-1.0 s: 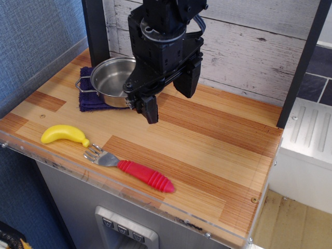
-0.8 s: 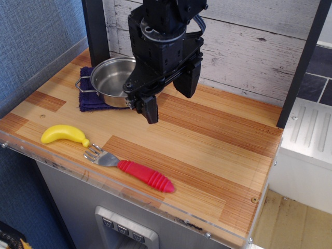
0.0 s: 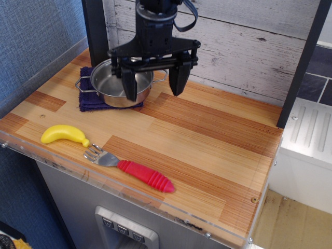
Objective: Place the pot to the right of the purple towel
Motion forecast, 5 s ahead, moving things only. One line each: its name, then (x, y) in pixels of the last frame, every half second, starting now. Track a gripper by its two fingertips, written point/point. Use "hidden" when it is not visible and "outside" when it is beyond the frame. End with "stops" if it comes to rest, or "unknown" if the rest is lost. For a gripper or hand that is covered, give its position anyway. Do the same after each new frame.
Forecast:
silver metal pot: (122, 82) (122, 82) (122, 82) (122, 82) (122, 82) (117, 83) (113, 88) (125, 82) (167, 77) (203, 92) (225, 114)
black robot gripper: (132, 100)/(176, 95) (133, 77)/(174, 84) (130, 69)/(167, 84) (118, 77)/(153, 92) (120, 92)/(153, 105) (129, 94)/(145, 101) (136, 97)/(144, 103) (148, 91)/(157, 98) (190, 90)/(198, 98) (222, 109)/(229, 118) (239, 134)/(247, 143)

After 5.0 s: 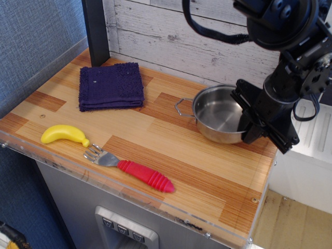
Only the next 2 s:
silver metal pot: (225, 114) (222, 120) (219, 118) stops
black robot gripper: (239, 134)/(247, 143) (234, 134)/(247, 148) (227, 125)/(250, 147) (225, 115)/(256, 142) (212, 81)/(249, 105)

